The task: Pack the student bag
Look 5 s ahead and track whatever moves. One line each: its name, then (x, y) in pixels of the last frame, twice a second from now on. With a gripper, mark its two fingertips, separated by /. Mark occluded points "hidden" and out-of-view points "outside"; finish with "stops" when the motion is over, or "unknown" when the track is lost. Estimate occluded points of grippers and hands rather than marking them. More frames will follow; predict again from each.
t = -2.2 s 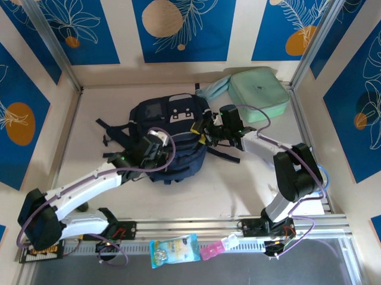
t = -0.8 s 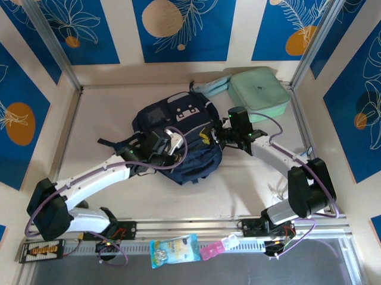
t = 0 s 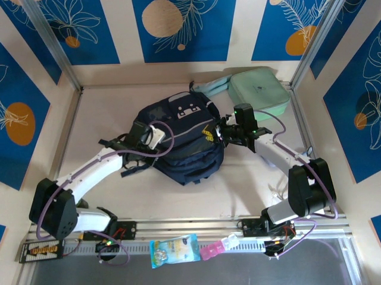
navy blue backpack: (180, 137) (178, 135) (175, 131) (173, 130) (173, 130) (169, 130) (166, 131) (163, 132) (161, 133) stops
left gripper: (155, 158)/(154, 160) (149, 149)/(148, 152) (146, 141)/(142, 148) (136, 131)/(134, 143) (158, 113)/(158, 122) (169, 107)/(170, 111) (171, 109)/(171, 112) (171, 111)/(171, 114) (171, 114)/(171, 116) stops
right gripper: (202, 131)/(206, 137) (200, 128)/(204, 134) (194, 120)/(201, 131) (216, 116)/(227, 130) (214, 102)/(225, 115) (194, 105)/(203, 116) (191, 100)/(199, 111) (192, 92)/(200, 103) (194, 84)/(202, 95) (196, 84)/(202, 92) (200, 89)/(203, 93)

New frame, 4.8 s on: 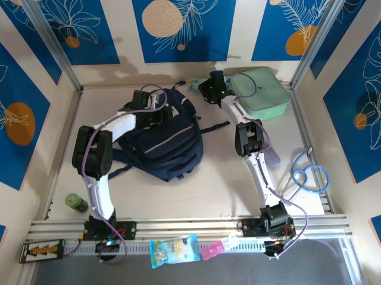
navy blue backpack: (160, 133) (160, 133) (160, 133) (160, 133) (160, 133) (160, 133) (160, 133) (160, 133) (163, 131) (170, 131) (174, 129)
light blue pencil case: (210, 84) (211, 90) (217, 112) (224, 132) (227, 139) (227, 139) (230, 137) (233, 129) (235, 123) (207, 125) hidden
left gripper: (171, 114)/(171, 117) (171, 115)/(171, 118) (169, 114)/(169, 117) (169, 117)/(169, 120) (170, 119)/(170, 122) (179, 128)/(175, 139) (184, 145)/(177, 154) (180, 147)/(178, 149) (171, 132)/(169, 134) (177, 115)/(175, 118) (182, 106)/(181, 108)
right gripper: (199, 86)/(202, 90) (202, 94)/(204, 98) (215, 115)/(217, 119) (222, 129)/(228, 136) (224, 126)/(238, 137) (227, 129)/(236, 137) (231, 129)/(234, 132) (235, 122)/(238, 125) (237, 118)/(240, 122) (210, 118)/(213, 122) (187, 120)/(190, 124)

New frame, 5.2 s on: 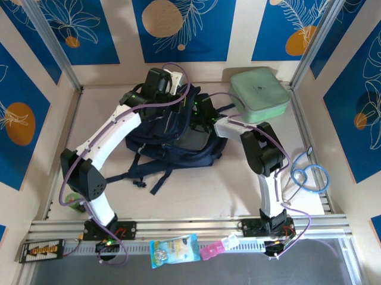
navy blue backpack: (175, 128) (174, 127) (174, 127) (174, 127) (174, 127) (176, 128) (176, 128) (176, 128) (177, 127) (181, 125) (182, 123)
left gripper: (184, 104)/(183, 106) (182, 100)/(181, 103) (181, 99)/(180, 102) (180, 99)/(179, 102) (185, 98)/(185, 104) (193, 103)/(192, 113) (171, 127)/(166, 137) (160, 142)/(151, 155) (161, 140)/(156, 147) (164, 132)/(161, 136) (166, 129)/(163, 133)
right gripper: (180, 121)/(183, 125) (177, 123)/(180, 128) (178, 120)/(183, 128) (177, 118)/(184, 129) (190, 116)/(198, 128) (218, 112)/(227, 126) (205, 122)/(212, 132) (192, 131)/(198, 140) (187, 133)/(188, 144) (173, 137)/(173, 149) (168, 135)/(169, 145)

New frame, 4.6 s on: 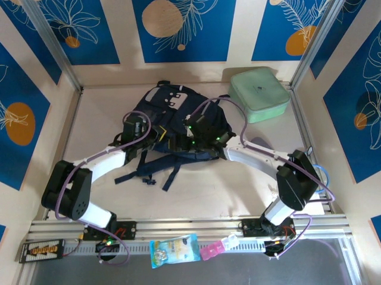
navy blue backpack: (182, 124) (182, 123) (183, 122) (182, 120) (184, 120) (185, 120) (185, 120) (184, 120) (178, 119) (165, 121) (160, 122)
left gripper: (164, 131)/(162, 134) (166, 129)/(164, 132) (167, 128)/(164, 131) (167, 126)/(164, 130) (170, 127)/(167, 131) (171, 129)/(169, 132) (171, 130)/(169, 134) (170, 131)/(168, 135) (163, 131)/(161, 134) (147, 128)/(141, 141) (149, 132)/(146, 139)
right gripper: (170, 138)/(170, 150) (168, 134)/(168, 143) (167, 131)/(168, 139) (169, 130)/(170, 137) (176, 131)/(178, 135) (184, 134)/(186, 138) (191, 138)/(193, 142) (198, 141)/(199, 145) (202, 140)/(204, 144) (173, 138)/(175, 145) (163, 138)/(165, 143)

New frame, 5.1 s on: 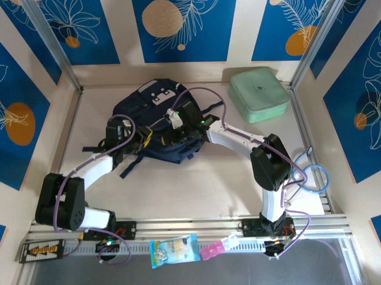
navy blue backpack: (160, 122) (160, 122) (160, 122) (160, 122) (160, 122) (167, 123) (177, 126) (188, 128) (191, 127) stops
left gripper: (151, 134)/(148, 138) (151, 137)/(148, 140) (151, 137)/(148, 140) (151, 137)/(148, 140) (150, 137)/(148, 140) (150, 133)/(148, 137) (150, 128)/(148, 132) (150, 123)/(148, 127) (150, 126)/(145, 135) (150, 134)/(143, 148) (154, 136)/(149, 145)
right gripper: (162, 138)/(164, 143) (171, 142)/(173, 146) (174, 138)/(176, 142) (177, 134)/(179, 139) (179, 130)/(180, 135) (180, 135)/(181, 139) (180, 145)/(182, 150) (181, 156)/(183, 161) (172, 155)/(174, 160) (160, 148)/(162, 154) (162, 149)/(165, 154)

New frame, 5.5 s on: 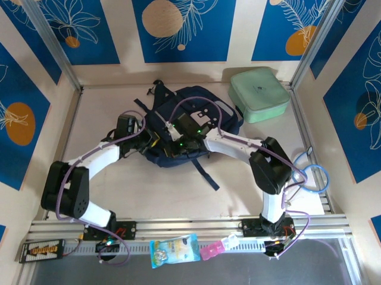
navy blue backpack: (191, 126) (190, 126) (189, 126) (185, 128) (180, 131) (174, 128) stops
left gripper: (158, 138)/(155, 141) (155, 136)/(153, 140) (154, 137)/(151, 140) (151, 140)/(149, 143) (151, 146)/(148, 151) (161, 143)/(155, 151) (171, 115)/(172, 122) (186, 106)/(187, 109) stops
right gripper: (165, 150)/(167, 155) (182, 153)/(184, 157) (198, 145)/(200, 148) (206, 134)/(208, 138) (208, 126)/(209, 130) (201, 109)/(202, 115) (186, 124)/(187, 132) (187, 133)/(189, 141) (187, 141)/(190, 147) (186, 147)/(190, 152) (185, 150)/(189, 155)

